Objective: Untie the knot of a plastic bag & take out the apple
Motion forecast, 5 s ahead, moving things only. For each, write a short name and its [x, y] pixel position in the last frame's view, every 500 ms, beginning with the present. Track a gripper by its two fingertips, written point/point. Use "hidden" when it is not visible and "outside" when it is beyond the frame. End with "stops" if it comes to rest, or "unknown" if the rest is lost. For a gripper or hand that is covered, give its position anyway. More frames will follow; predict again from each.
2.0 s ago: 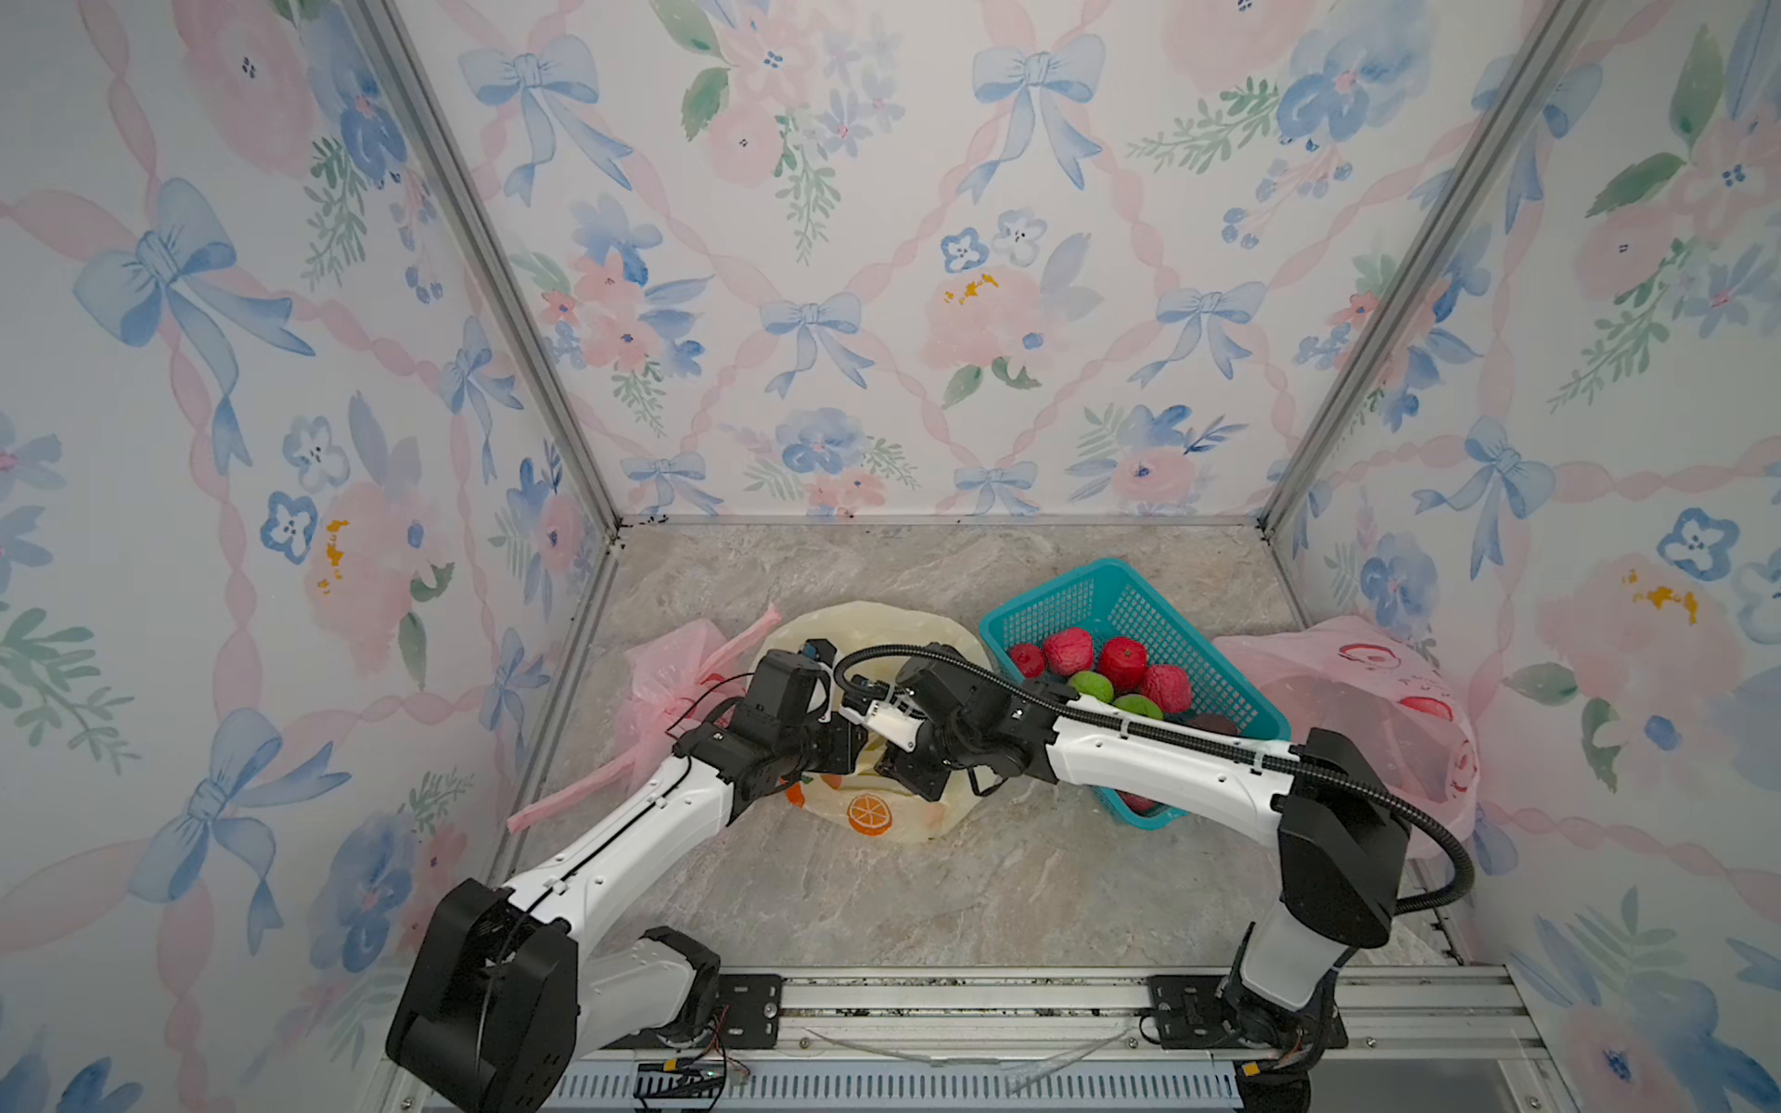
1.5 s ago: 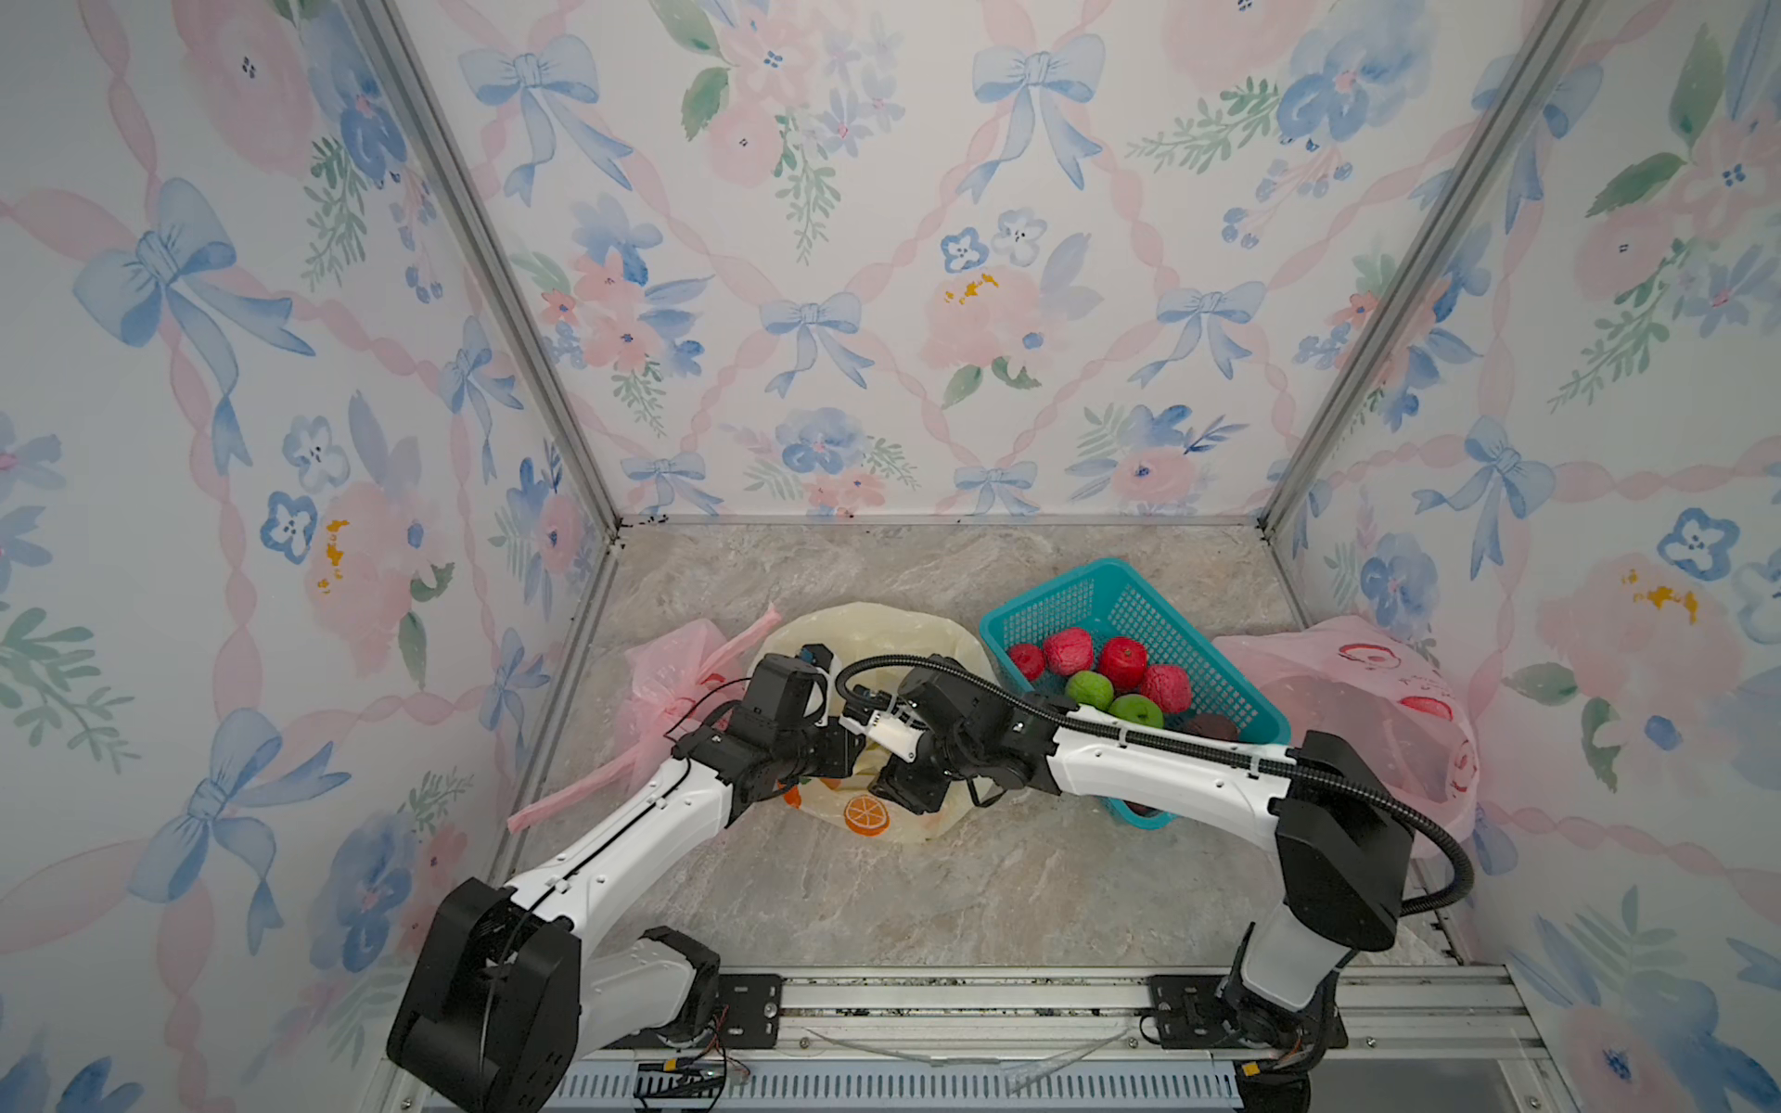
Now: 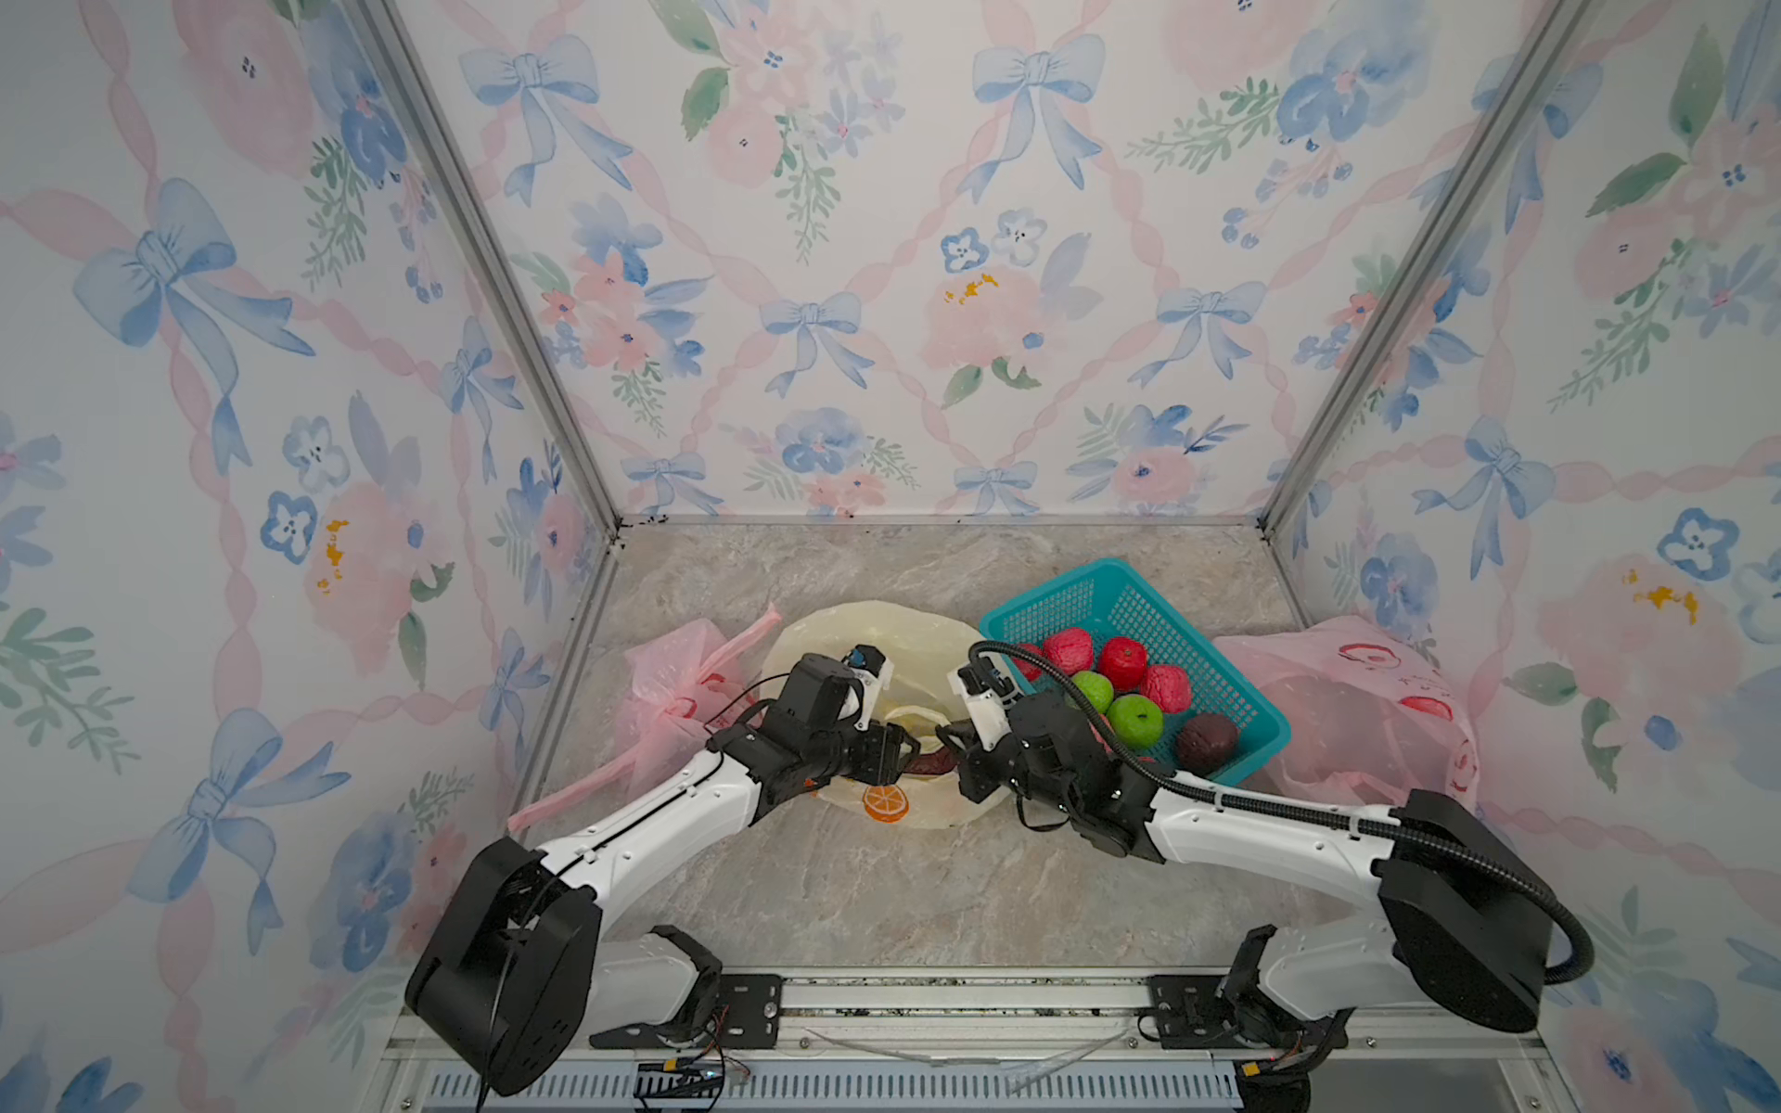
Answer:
yellow plastic bag with orange print: [877, 712] [895, 715] [913, 718] [913, 721] [910, 719] [899, 706] [891, 712] [878, 717] [868, 719] [868, 708] [862, 684]
dark red apple: [930, 760] [942, 762] [954, 765] [953, 760] [947, 743] [918, 701] [889, 689] [873, 679] [862, 673] [872, 683] [893, 667]
left gripper: [918, 743]/[913, 765] [945, 747]/[932, 779] [971, 751]/[952, 793] [975, 748]/[953, 786] [970, 734]/[947, 770] [937, 700]/[917, 737] [909, 692]/[889, 726] [893, 677]/[877, 712] [881, 668]/[870, 703] [890, 682]/[877, 714] [912, 666]/[894, 698]
right gripper: [938, 732]/[949, 751] [980, 730]/[986, 751] [1021, 729]/[1024, 751] [1020, 732]/[1022, 753] [1019, 735]/[1021, 754] [1015, 720]/[1017, 740] [997, 699]/[1000, 721] [978, 674]/[981, 695] [958, 648]/[961, 667] [936, 620]/[941, 638] [905, 558]/[910, 574]

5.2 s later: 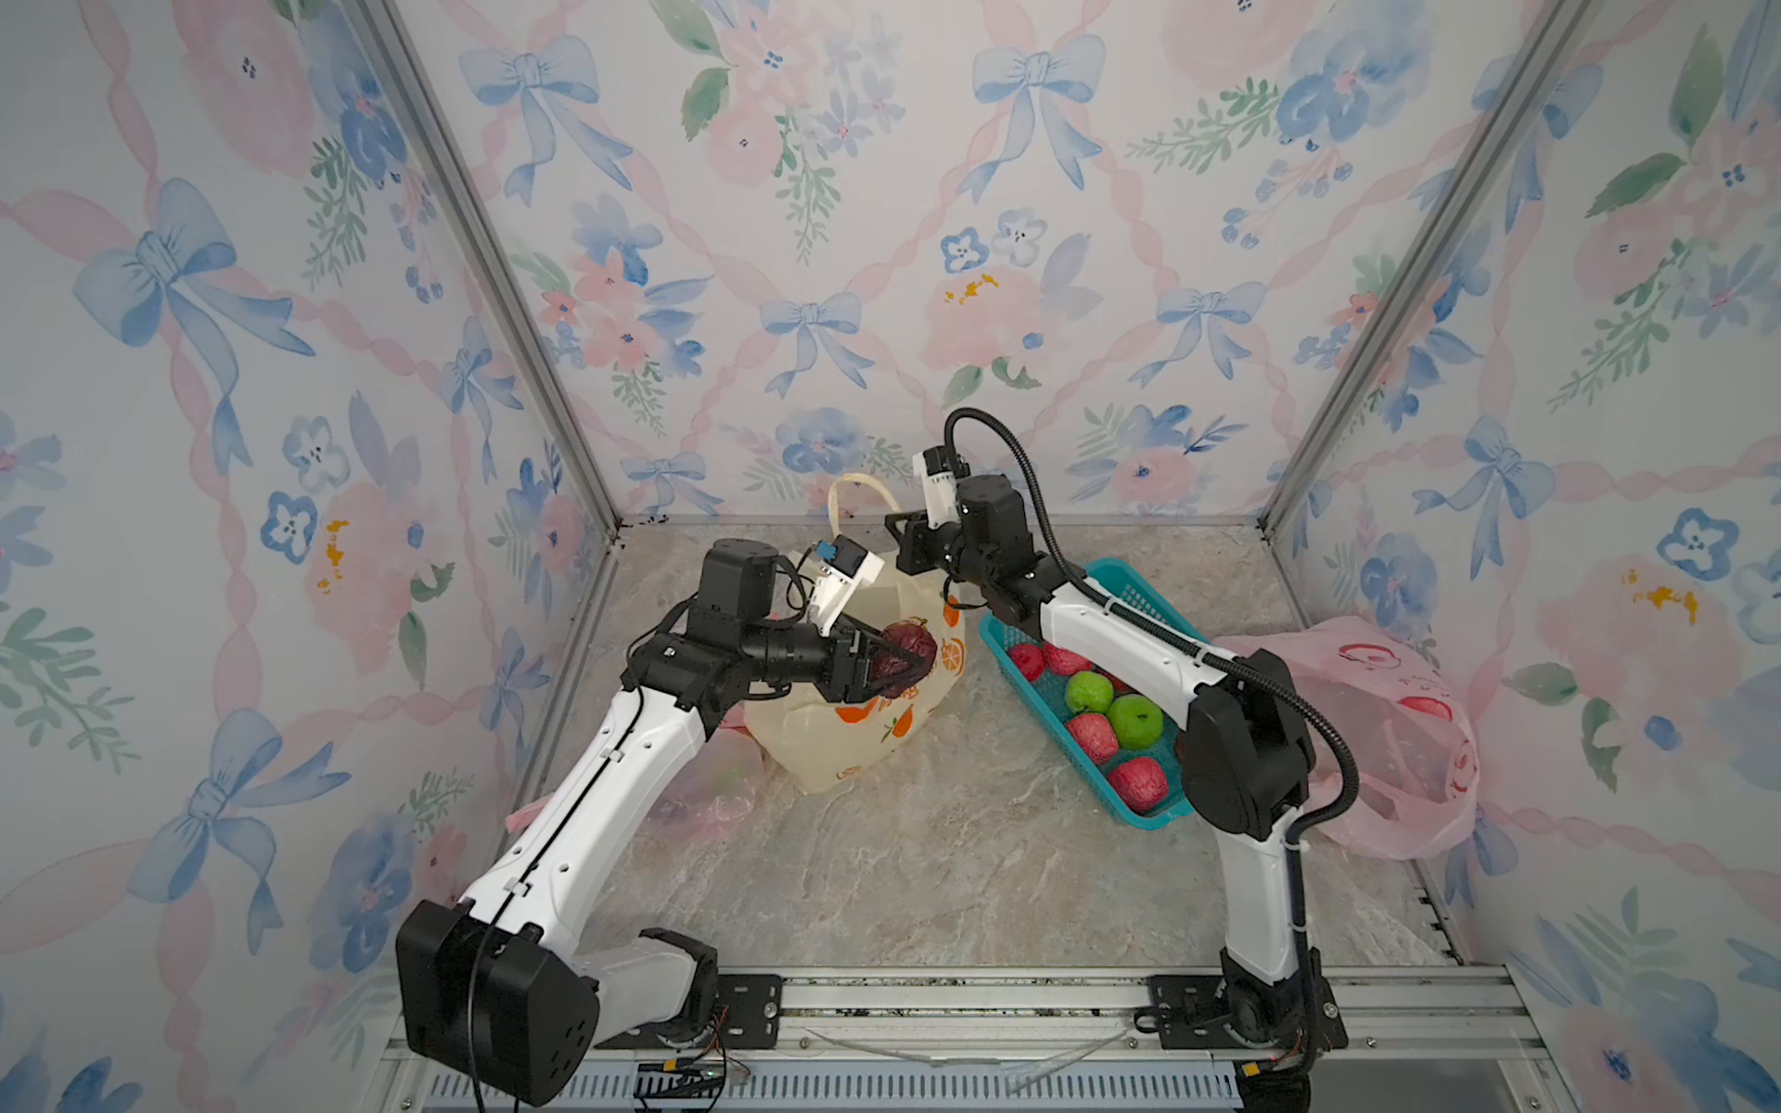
yellow plastic bag with orange print: [857, 671] [863, 639] [866, 637] [868, 634] [868, 634] [873, 637] [878, 633] [878, 603] [880, 593] [894, 608] [905, 614]
dark red apple: [904, 654] [970, 635] [1067, 647] [1073, 689] [1069, 697] hidden [1069, 698] [1069, 698] [1069, 698] [1069, 698] hidden
pink plastic bag with fruit: [687, 729] [687, 729] [687, 729] [687, 729] [687, 729] [687, 729] [687, 729] [687, 729] [687, 734] [724, 762] [824, 798]
left gripper: [924, 651]/[904, 684] [990, 631]/[970, 664] [1091, 639]/[1068, 672] [1105, 682]/[1076, 712] [1116, 666]/[1088, 699] [945, 567]/[931, 613] [813, 593]/[811, 643] [725, 631]/[732, 678] [682, 640]/[697, 683] [682, 642]/[693, 685] [755, 637]/[756, 677]
right gripper: [890, 523]/[896, 540] [955, 521]/[963, 546] [1087, 486]/[1105, 546] [1128, 565]/[1140, 620] [1139, 582]/[1148, 637] [987, 653]/[1022, 705] [893, 758]/[928, 786] [785, 766]/[826, 788] [695, 750]/[737, 773] [742, 781]/[770, 796] [862, 787]/[879, 798]

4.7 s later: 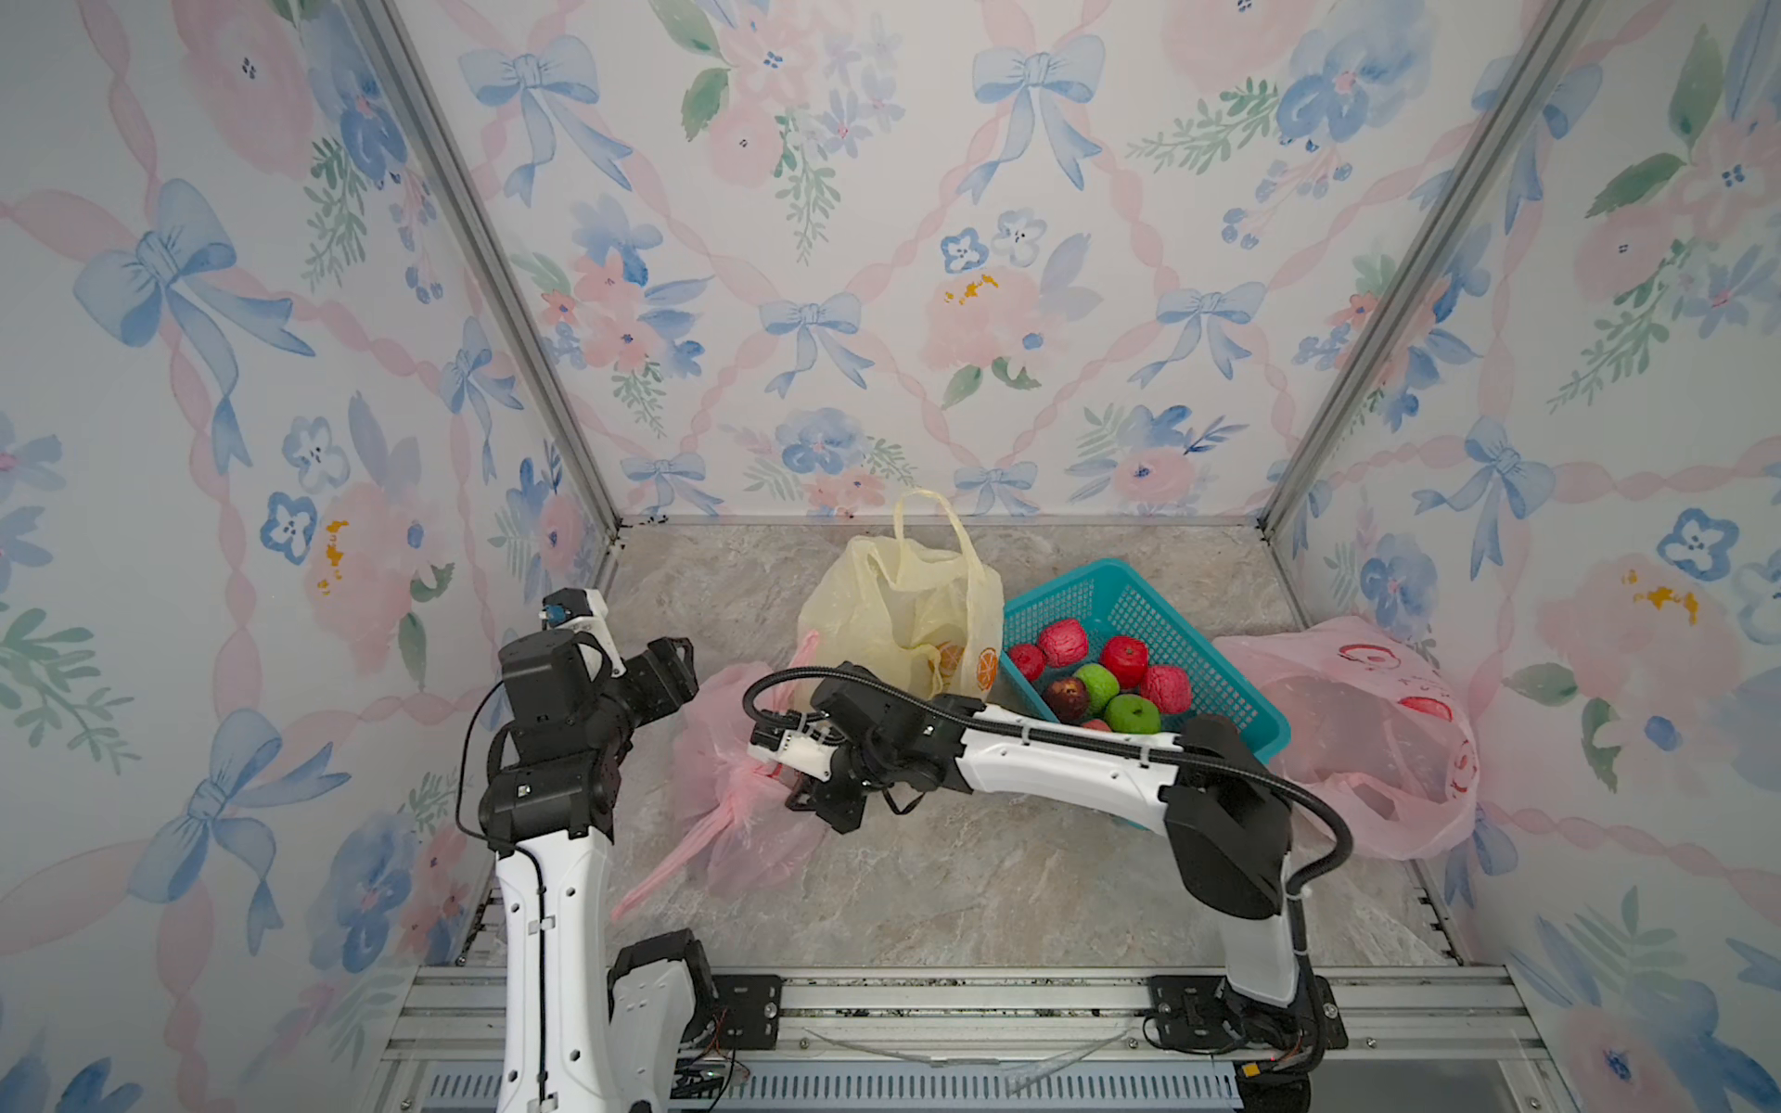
yellow plastic bag with orange print: [902, 615] [908, 613] [863, 618] [784, 626] [706, 635] [659, 649] [673, 655] [694, 659] stops
pink plastic bag with fruit: [749, 779] [874, 811] [949, 790] [991, 733] [1032, 676] [945, 725] [928, 747] [927, 762] [936, 763] [938, 765] [916, 716]
left gripper: [687, 643]/[696, 687] [801, 633]/[797, 669] [820, 629]/[814, 659] [776, 629]/[776, 654] [732, 629]/[737, 649] [788, 605]/[786, 641] [836, 624]/[823, 663] [879, 651]/[854, 690] [921, 697]/[904, 722] [914, 698]/[904, 716] [816, 658]/[815, 672]
right gripper: [790, 799]/[810, 810] [910, 779]/[925, 790] [982, 738]/[995, 750] [1024, 683]/[1035, 696] [1066, 629]/[1075, 642] [964, 677]/[975, 689] [950, 704]/[961, 715] [954, 722]/[965, 734] [957, 722]/[968, 735] [955, 721]/[966, 735] [1006, 705]/[1017, 721]

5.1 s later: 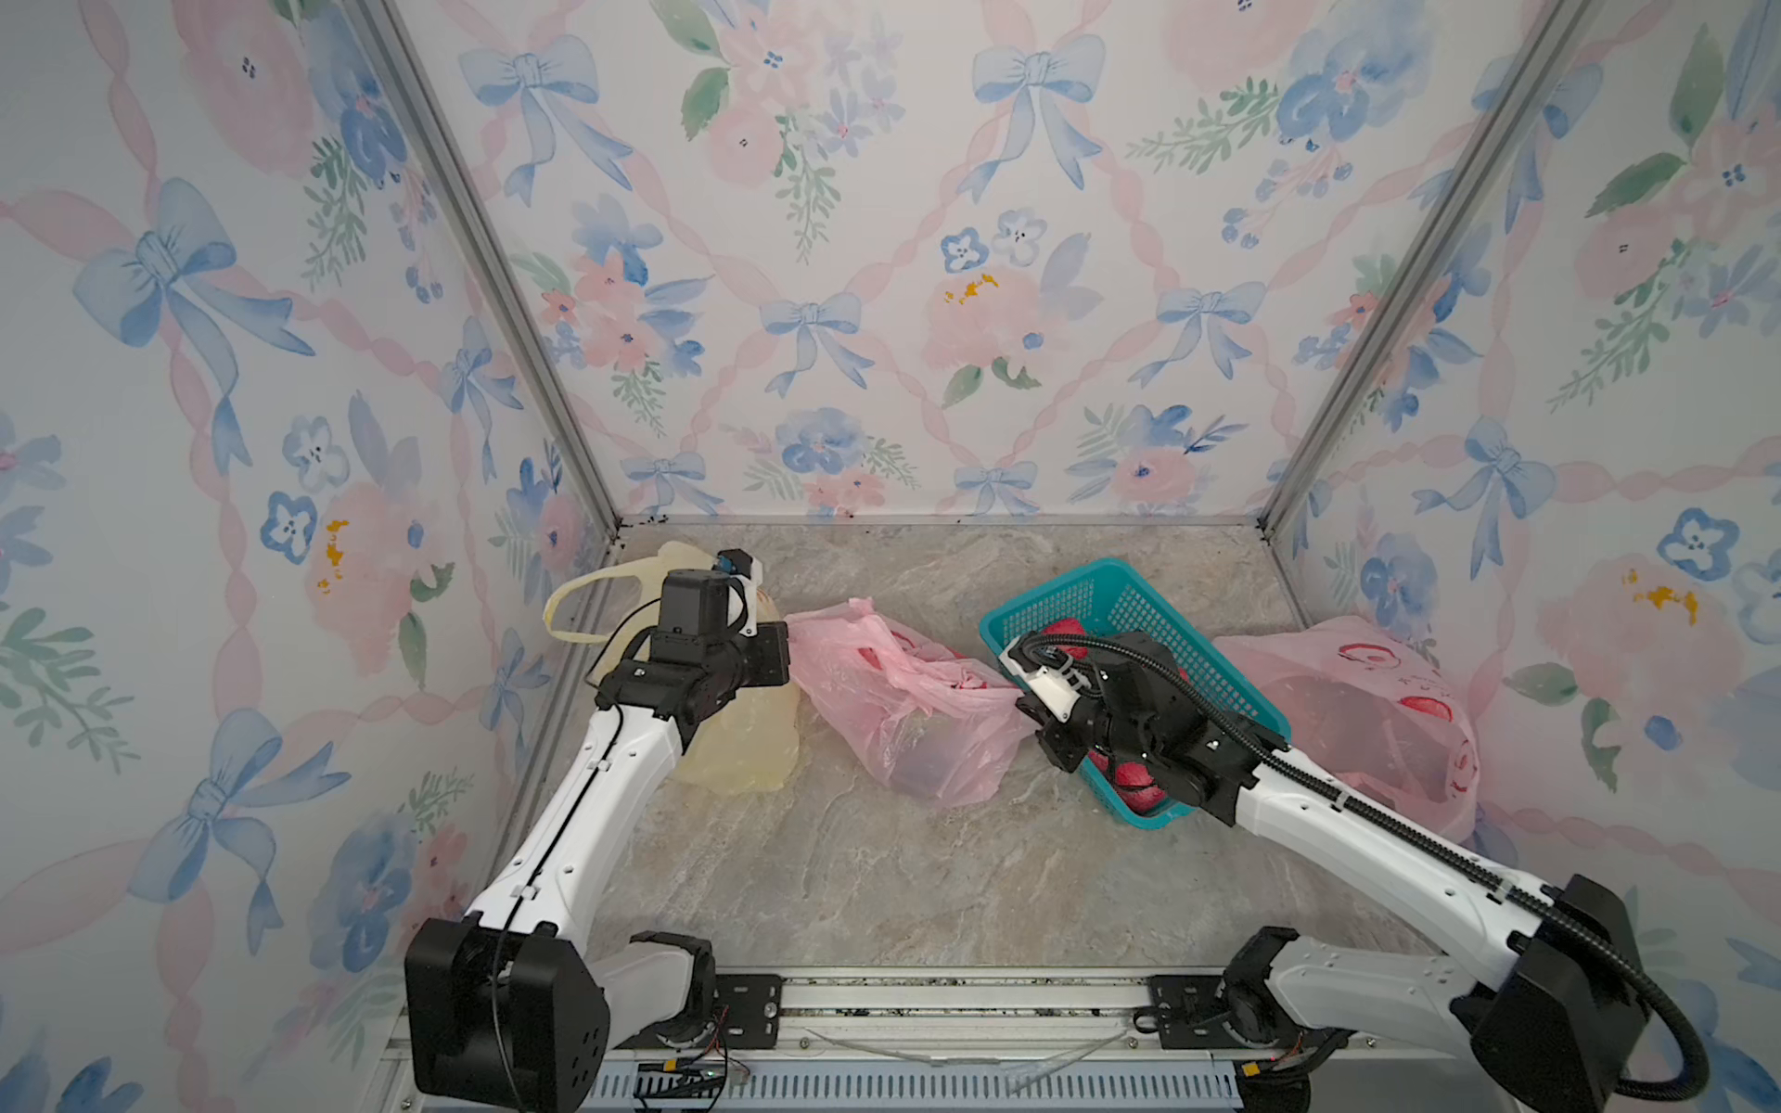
yellow plastic bag with orange print: [699, 662] [683, 660] [675, 659] [672, 659] stops
pink plastic bag with fruit: [910, 704] [900, 720] [898, 729] [902, 732] [904, 735] [893, 721] [875, 707] [871, 722] [873, 726] [883, 730] [898, 733]
left gripper: [793, 648]/[793, 662] [801, 654]/[797, 670] [821, 655]/[815, 673] [849, 653]/[841, 671] [865, 651]/[857, 671] [823, 624]/[819, 642] [824, 580]/[821, 597] [819, 602]/[816, 617] [811, 597]/[801, 627] [823, 616]/[812, 654] [871, 681]/[858, 715]
right gripper: [1019, 701]/[1030, 718] [953, 727]/[988, 754] [924, 722]/[960, 748] [919, 697]/[941, 715] [917, 682]/[931, 696] [967, 693]/[979, 707] [917, 805]/[935, 816] [907, 875]/[945, 888] [939, 819]/[991, 849] [953, 746]/[997, 786] [920, 726]/[951, 753]

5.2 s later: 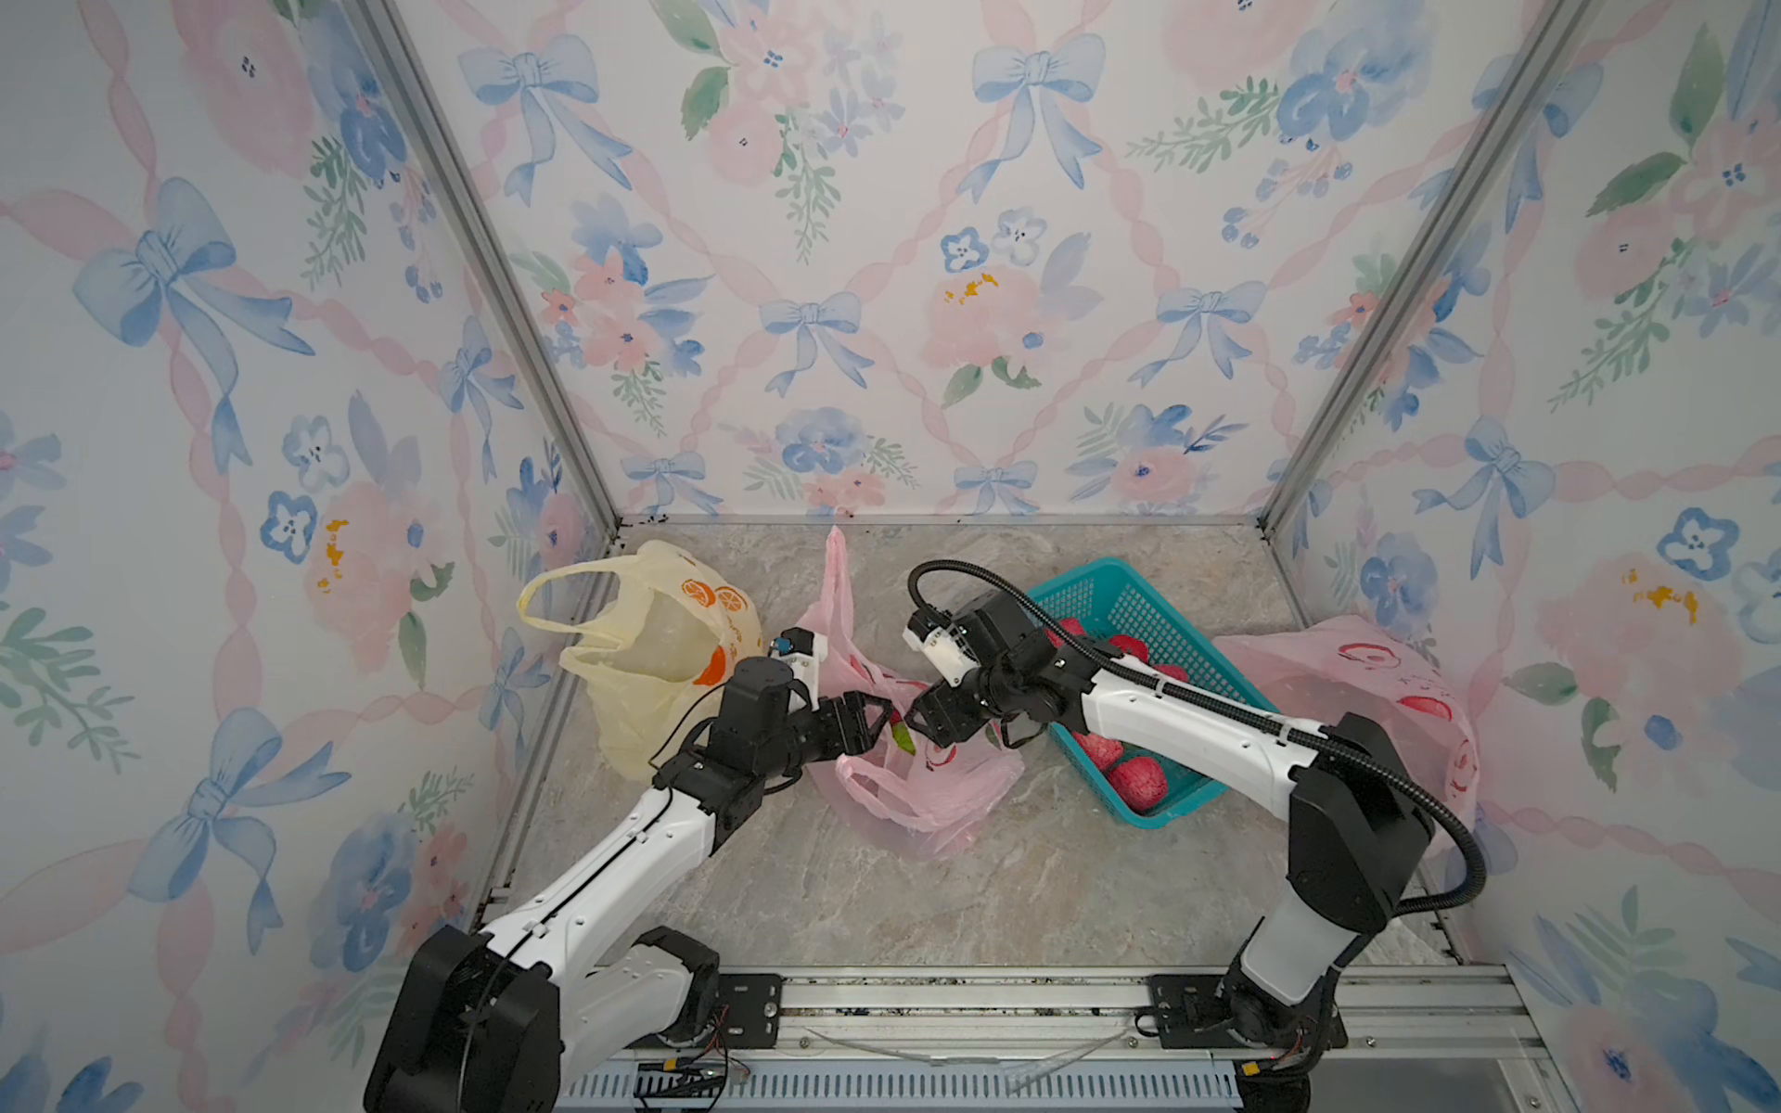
pink plastic bag with fruit: [904, 735] [902, 731] [894, 711] [904, 664] [888, 686] [885, 687] [884, 686] [882, 684] [877, 682] [885, 688] [887, 696]
left gripper: [890, 707]/[877, 740] [892, 716]/[879, 743] [851, 682]/[842, 706] [835, 705]/[825, 725] [810, 760]/[801, 777] [813, 761]/[805, 777] [824, 755]/[816, 771] [835, 748]/[827, 765] [849, 746]/[838, 762] [850, 740]/[840, 759] [849, 730]/[838, 752]
right gripper: [907, 718]/[932, 740] [915, 706]/[933, 723] [936, 663]/[949, 682] [981, 609]/[989, 625] [977, 622]/[985, 634] [950, 634]/[976, 661] [948, 637]/[980, 675] [954, 637]/[988, 684] [854, 710]/[902, 743] [830, 696]/[870, 724] [893, 707]/[912, 724]

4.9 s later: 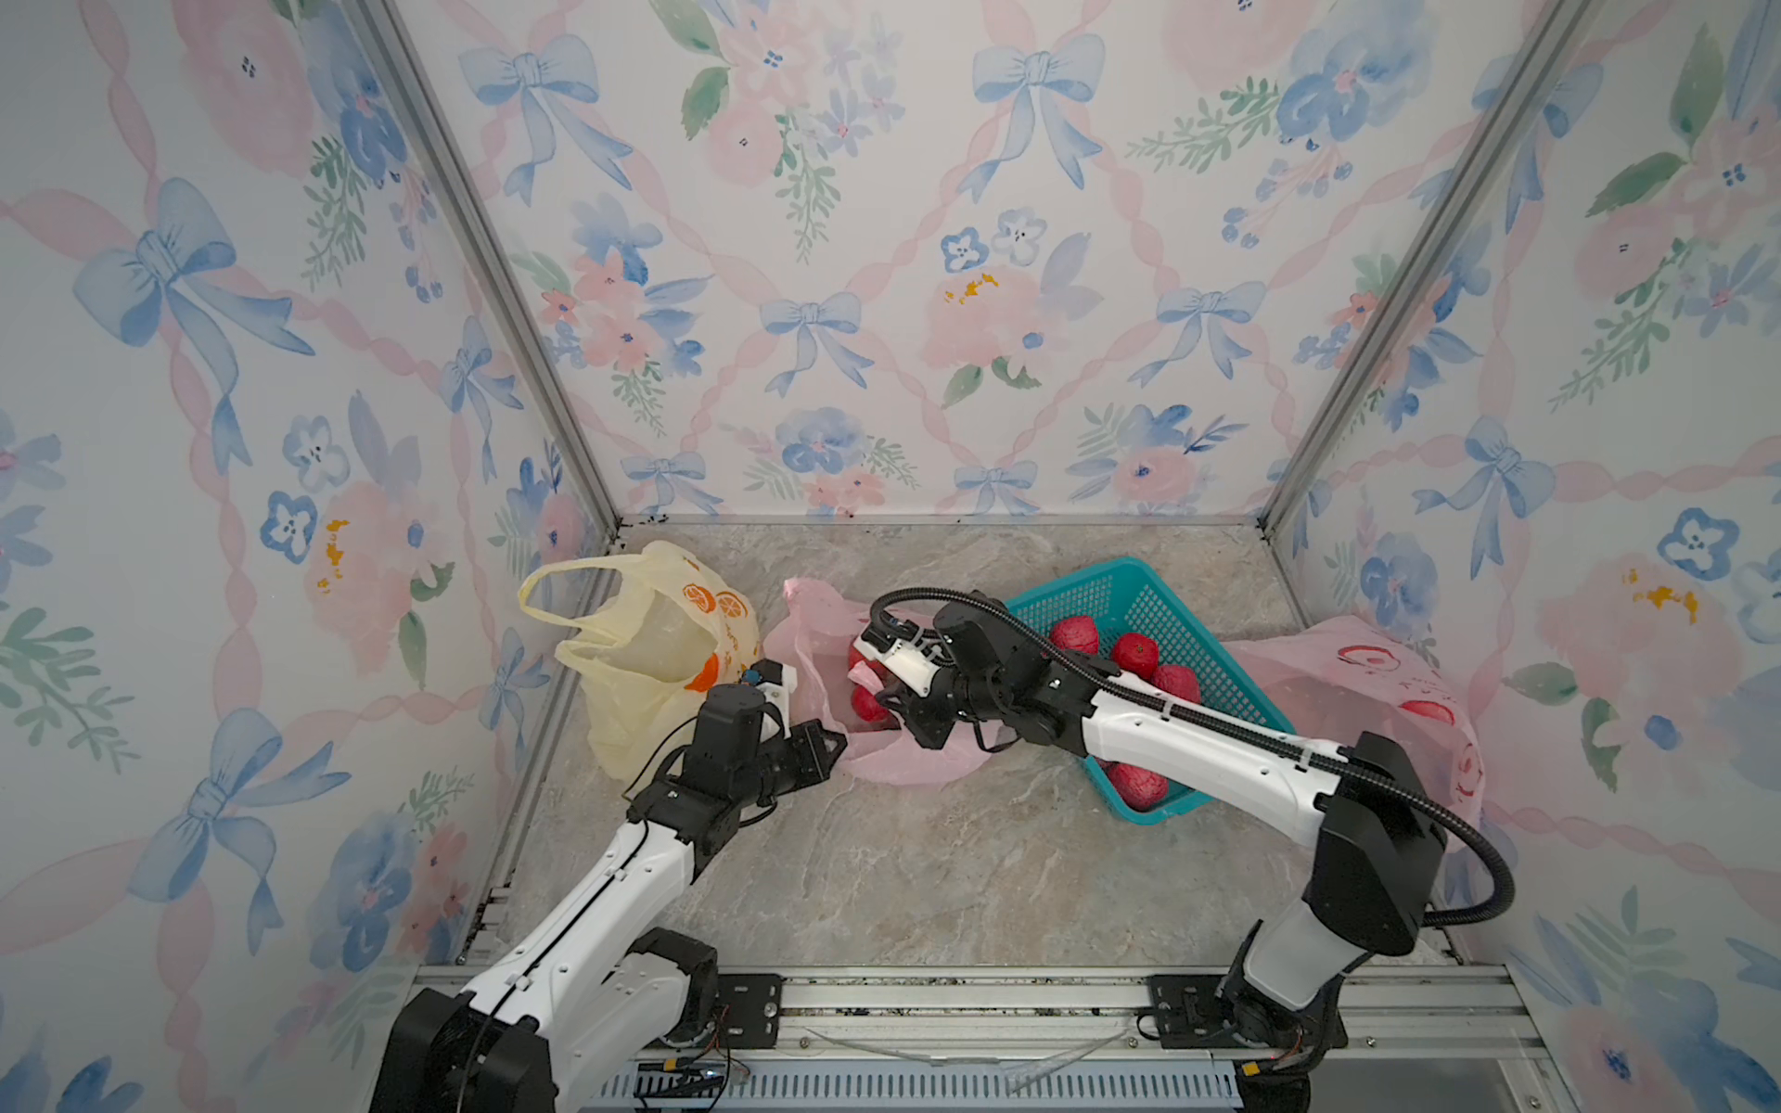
pink plastic bag with fruit: [885, 693] [896, 707] [904, 715] [905, 719] [906, 724] [907, 729] [897, 732] stops
left gripper: [846, 737]/[838, 757] [863, 698]/[838, 735] [933, 677]/[914, 707] [910, 691]/[898, 714] [868, 703]/[862, 723] [827, 715]/[827, 732] [858, 712]/[856, 728] [880, 701]/[877, 718] [888, 680]/[883, 697] [891, 662]/[886, 679] [887, 648]/[883, 664]
right gripper: [879, 698]/[899, 715] [949, 743]/[963, 760] [969, 748]/[983, 765] [985, 735]/[999, 751] [1003, 718]/[1017, 733] [1021, 701]/[1035, 715] [950, 710]/[964, 726] [908, 728]/[923, 745] [911, 760]/[927, 779] [917, 786]/[934, 805] [928, 802]/[945, 821]

